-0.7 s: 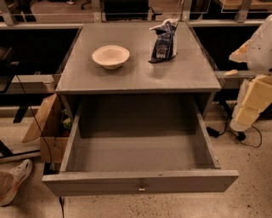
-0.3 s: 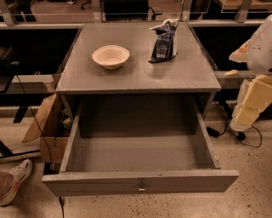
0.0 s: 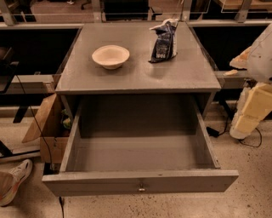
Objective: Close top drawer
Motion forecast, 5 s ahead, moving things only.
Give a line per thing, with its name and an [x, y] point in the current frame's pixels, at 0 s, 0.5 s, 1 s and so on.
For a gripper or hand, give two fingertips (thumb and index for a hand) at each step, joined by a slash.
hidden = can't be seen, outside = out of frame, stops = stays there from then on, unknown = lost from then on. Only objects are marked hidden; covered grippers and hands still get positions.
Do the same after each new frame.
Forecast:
grey wooden drawer: [140, 144] [140, 144] [140, 144] [140, 144] [140, 144] [140, 144] [140, 144] [140, 144] [140, 142] [140, 139] [140, 135]
white robot gripper with yellow fingers: [236, 135]/[231, 64] [233, 140]/[227, 72] [227, 156]/[223, 91] [219, 177]/[220, 115] [206, 184]/[208, 150] [195, 186]/[197, 179] [192, 192]/[193, 188] [181, 187]/[183, 182] [177, 183]/[179, 179] [173, 180]/[176, 175] [165, 176]/[169, 168]

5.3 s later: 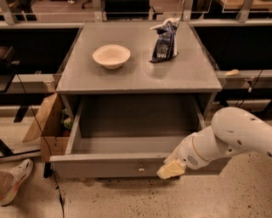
grey wooden drawer: [140, 132] [139, 126] [140, 122] [139, 121] [139, 120] [139, 118] [139, 115] [139, 112] [139, 109] stops
white robot gripper with yellow fingers: [159, 175]/[165, 162] [159, 184]/[172, 151] [162, 184]/[176, 146] [165, 170]/[176, 145] [172, 149]/[174, 146] [171, 147]/[175, 139] [166, 157]/[176, 135] [166, 154]/[178, 130] [165, 152]/[179, 125] [161, 135]/[167, 122] [160, 124]/[162, 120]
human hand: outside outside outside [0, 172]/[7, 168] [0, 166]/[13, 161] [0, 160]/[12, 154] [0, 156]/[11, 150] [0, 152]/[8, 146] [0, 147]/[6, 141] [0, 149]/[9, 143] [0, 152]/[13, 146]

